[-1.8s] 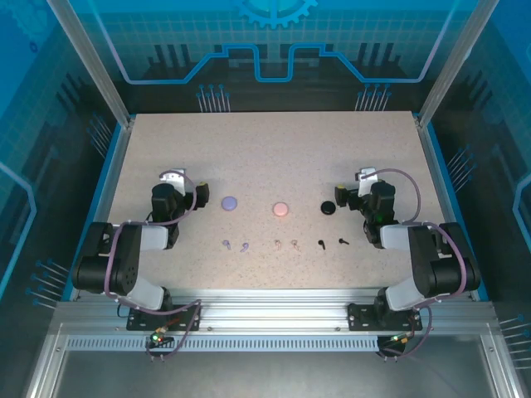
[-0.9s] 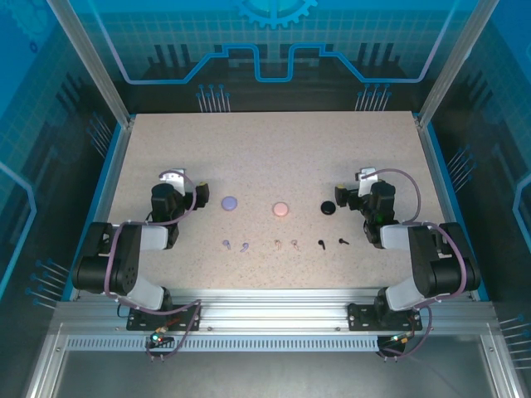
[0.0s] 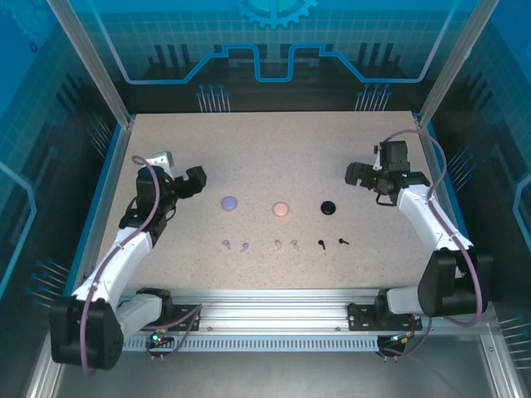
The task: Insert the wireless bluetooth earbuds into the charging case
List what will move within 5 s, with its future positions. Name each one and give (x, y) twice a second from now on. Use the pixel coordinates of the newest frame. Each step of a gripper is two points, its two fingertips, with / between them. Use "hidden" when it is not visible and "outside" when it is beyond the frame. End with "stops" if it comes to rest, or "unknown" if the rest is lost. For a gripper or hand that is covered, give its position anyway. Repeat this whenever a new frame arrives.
robot's left gripper: (172, 178)/(199, 170) (190, 200)/(212, 188) (203, 209)/(224, 194) (205, 197)/(225, 181) (206, 197)/(226, 180) (207, 196)/(227, 180) (208, 196)/(228, 180) (209, 196)/(229, 180) (210, 197)/(230, 180) (212, 196)/(232, 180) (216, 196)/(235, 179)
robot's right gripper: (352, 174)/(381, 181) (325, 195)/(354, 202) (303, 197)/(333, 200) (271, 200)/(297, 208) (271, 205)/(293, 210) (272, 208)/(290, 213) (275, 208)/(291, 213) stops

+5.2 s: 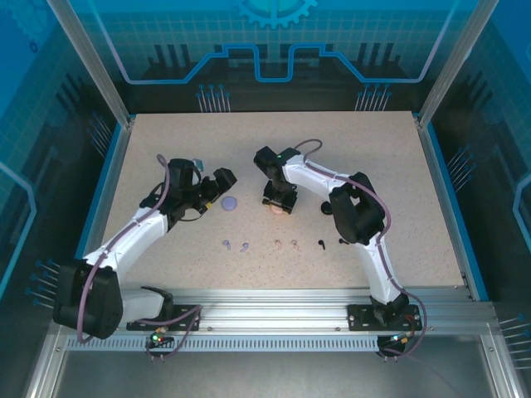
pink charging case: (277, 206) (275, 182) (270, 177) (270, 176) (270, 175) (270, 174) (270, 174) (269, 176) (269, 181) (271, 186) (272, 186)
robot's left gripper: (217, 197)/(234, 180) (242, 205)/(258, 193) (254, 193)/(264, 186) (262, 183)/(269, 177) (266, 179)/(271, 175) (266, 178)/(272, 174) (269, 176)/(272, 173) (269, 179)/(272, 177) (265, 184)/(268, 183) (269, 190)/(271, 188) (270, 188)/(272, 187)
robot's right gripper: (273, 207)/(284, 211) (270, 180)/(279, 188) (264, 175)/(273, 184) (264, 173)/(273, 182) (265, 172)/(273, 181) (265, 171)/(274, 180) (266, 170)/(275, 179) (268, 160)/(283, 177) (290, 171)/(309, 182) (279, 180)/(294, 182) (276, 186)/(290, 187)

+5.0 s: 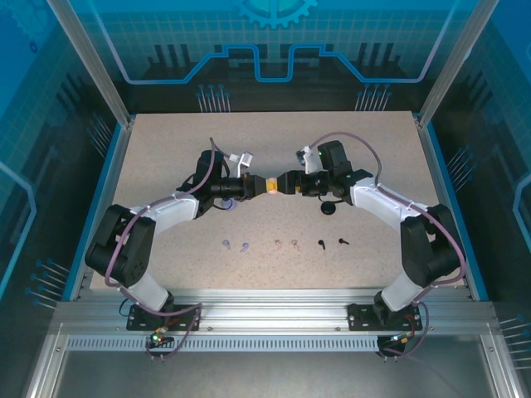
pink charging case: (272, 186) (272, 185) (271, 183) (272, 182) (272, 181) (272, 180) (280, 171) (290, 161) (284, 169) (277, 172) (275, 172)
robot's left gripper: (270, 188)/(272, 187) (269, 187)/(271, 186) (269, 186)/(271, 185) (269, 184)/(271, 183) (270, 184)/(272, 183) (270, 183)/(272, 182) (261, 182)/(274, 178) (243, 165)/(263, 167) (257, 166)/(270, 172) (265, 172)/(272, 174) (270, 175)/(275, 177)
robot's right gripper: (276, 186)/(290, 187) (284, 190)/(297, 193) (284, 186)/(293, 189) (279, 186)/(287, 189) (277, 185)/(282, 187) (277, 184)/(277, 185) (285, 180)/(285, 180) (298, 162)/(298, 162) (291, 166)/(291, 166) (284, 169)/(284, 168) (282, 169)/(283, 169)

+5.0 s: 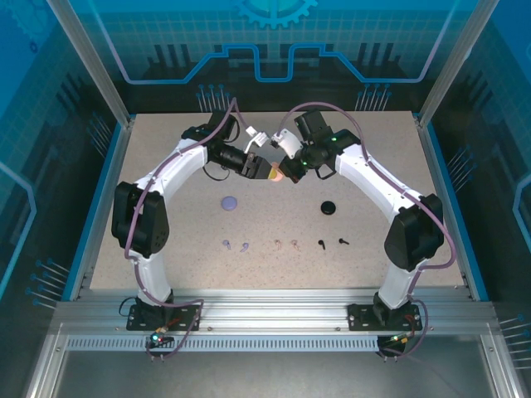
pink charging case: (275, 172) (275, 170) (275, 169) (276, 168) (260, 167) (240, 149) (230, 139) (230, 137) (231, 138) stops
robot's left gripper: (270, 175)/(275, 177) (273, 174)/(277, 174) (275, 175)/(277, 175) (275, 174)/(276, 174) (263, 175)/(265, 176) (241, 158)/(245, 160) (232, 142)/(236, 144) (232, 142)/(237, 145) (233, 142)/(237, 145) stops
robot's right gripper: (282, 169)/(283, 169) (283, 167)/(283, 167) (283, 166)/(283, 166) (283, 166)/(287, 163) (303, 160)/(316, 155) (291, 220)/(305, 217) (274, 238)/(285, 234) (273, 241)/(282, 237) (274, 244)/(281, 240) (275, 244)/(279, 241) (277, 238)/(279, 237)

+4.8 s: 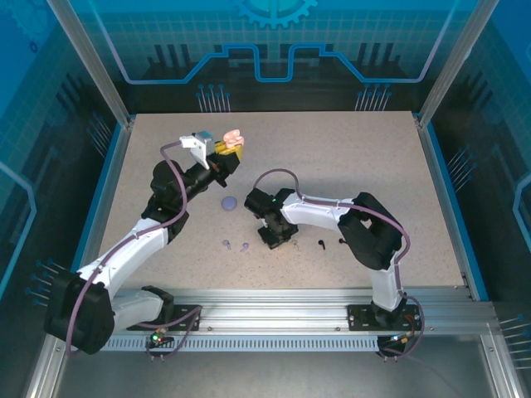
pink charging case: (233, 139) (235, 140) (253, 144) (267, 145) (269, 137) stops
robot's left gripper: (235, 144)/(239, 146) (237, 145)/(241, 148) (255, 156)/(259, 160) (268, 146)/(272, 151) (270, 139)/(275, 144) stops
robot's right gripper: (276, 242)/(278, 241) (284, 208)/(285, 208) (297, 142)/(299, 141) (282, 125)/(283, 124) (277, 128)/(278, 127) (276, 128)/(277, 127) (275, 128)/(275, 128) (274, 132)/(275, 132) (275, 134)/(275, 133) (273, 135)/(274, 134) (260, 137)/(276, 125)

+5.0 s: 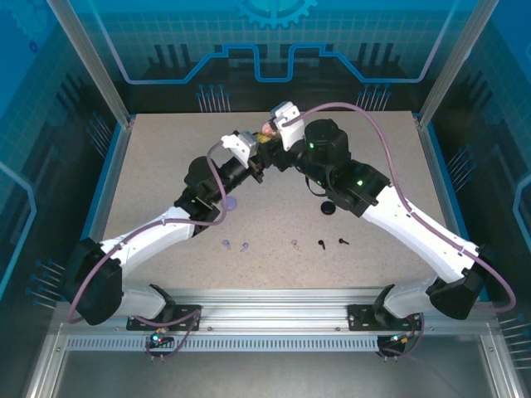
pink charging case: (270, 133) (272, 135) (275, 137) (277, 139) stops
robot's left gripper: (273, 136)/(278, 141) (274, 137)/(279, 142) (276, 139)/(280, 143) (278, 143)/(282, 147) (279, 144)/(283, 149) stops
robot's right gripper: (260, 137)/(276, 126) (268, 115)/(290, 106) (298, 124)/(306, 123) (283, 134)/(298, 131) (274, 141)/(287, 137) (275, 142)/(285, 139) (277, 142)/(282, 140) (281, 137)/(284, 136) (282, 131)/(285, 131) (281, 135)/(284, 134) (282, 137)/(284, 137)

